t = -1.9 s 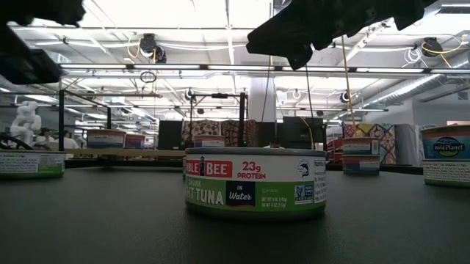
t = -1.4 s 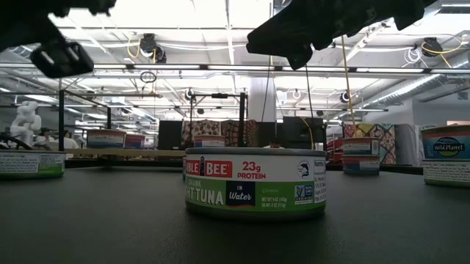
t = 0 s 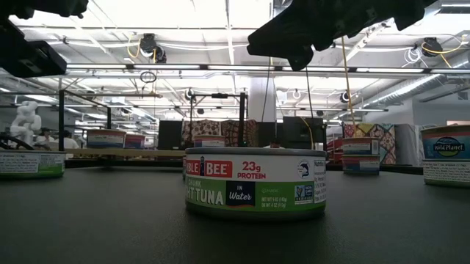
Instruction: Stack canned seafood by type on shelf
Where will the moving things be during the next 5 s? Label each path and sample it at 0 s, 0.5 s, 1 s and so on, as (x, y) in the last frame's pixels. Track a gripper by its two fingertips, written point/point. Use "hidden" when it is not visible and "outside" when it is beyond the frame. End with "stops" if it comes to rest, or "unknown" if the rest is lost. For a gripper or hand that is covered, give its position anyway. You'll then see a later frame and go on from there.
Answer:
right gripper: (248, 51)/(249, 39) (248, 51)/(249, 39) (248, 51)/(249, 39) (248, 51)/(249, 39) (247, 48)/(247, 35) (245, 44)/(246, 31) stops

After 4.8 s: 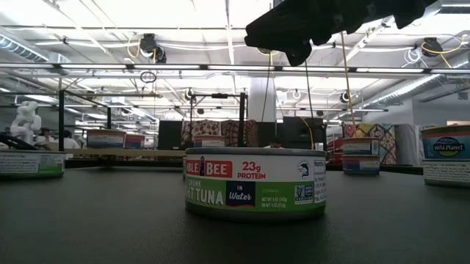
blue Wild Planet can: hidden hidden hidden (21, 147) (72, 150) (123, 153) (140, 160) (138, 163) (144, 150) (152, 130) (170, 117)
left gripper: outside outside outside outside outside (126, 141)/(133, 138) (121, 145)/(134, 138) (122, 155)/(137, 146) (131, 145)/(142, 138) (139, 120)/(146, 117) (160, 107)/(165, 105)

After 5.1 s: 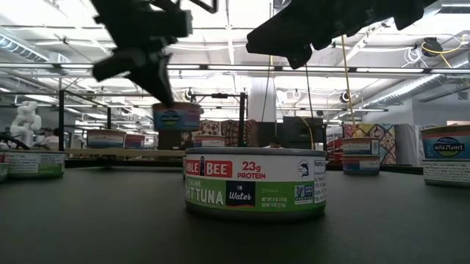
blue Wild Planet can: (177, 117) (194, 127) (203, 132) (205, 133) (205, 142) stops
left gripper: (168, 107)/(173, 106) (189, 118)/(192, 117) (199, 124)/(202, 123) (202, 125)/(204, 125) (203, 136)/(206, 134) (203, 136)/(205, 134) (202, 127)/(206, 125) (204, 70)/(208, 68) (174, 50)/(176, 47) (173, 51)/(173, 48) (174, 54)/(174, 50)
right gripper: (247, 50)/(248, 37) (249, 74)/(248, 66) (250, 86)/(249, 79) (251, 88)/(249, 82) (252, 89)/(250, 83) (253, 89)/(250, 84) (253, 90)/(250, 84) (260, 101)/(258, 96) (300, 109)/(296, 106) (333, 122)/(329, 120) (343, 137)/(339, 135)

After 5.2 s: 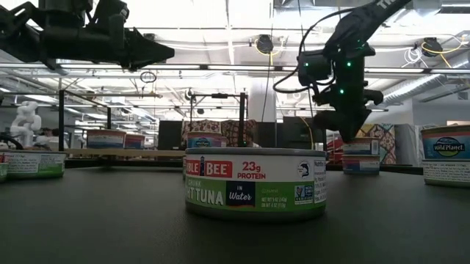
pink and blue seafood can: (361, 146) (361, 146) (356, 144) (355, 140) (343, 127) (320, 109) (297, 90) (253, 98) (204, 105) (195, 140) (186, 162)
left gripper: (174, 55)/(174, 51) (174, 56)/(174, 51) (174, 56)/(174, 52) (174, 56)/(174, 52) (173, 64)/(173, 60) (171, 76)/(172, 72) (170, 88)/(170, 84) (168, 92)/(170, 88) (164, 100)/(166, 97) (162, 103)/(164, 100) (162, 104)/(163, 101)
right gripper: (347, 143)/(343, 141) (348, 144)/(344, 142) (345, 138)/(342, 137) (345, 133)/(342, 132) (334, 120)/(332, 119) (312, 99)/(312, 100) (290, 78)/(293, 80) (248, 81)/(251, 84) (201, 88)/(204, 90) (203, 94)/(204, 93) (201, 95)/(202, 93)

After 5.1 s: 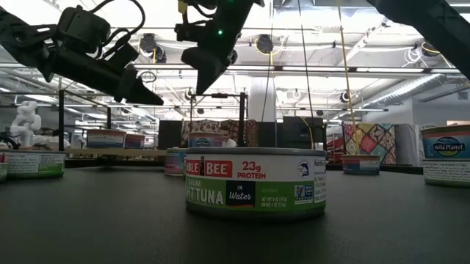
blue Wild Planet can: (453, 142) (453, 142) (453, 142) (453, 142) (453, 142) (453, 142) (453, 142) (453, 142) (451, 142) (439, 140) (430, 142)
green and white tuna can: (454, 173) (454, 173) (454, 173) (454, 173) (454, 173) (454, 173) (454, 173) (454, 173) (453, 173) (442, 172) (436, 172)
left gripper: (162, 104)/(163, 101) (164, 103)/(165, 100) (170, 84)/(171, 79) (171, 74)/(172, 69) (173, 68)/(173, 62) stops
right gripper: (199, 95)/(201, 93) (225, 96)/(225, 92) (285, 59)/(284, 56) (361, 79)/(366, 76) (412, 100)/(426, 94) (423, 123)/(445, 111) (429, 139)/(451, 126) (434, 143)/(453, 131) (436, 140)/(446, 133) (419, 131)/(428, 127) (410, 133)/(416, 128)

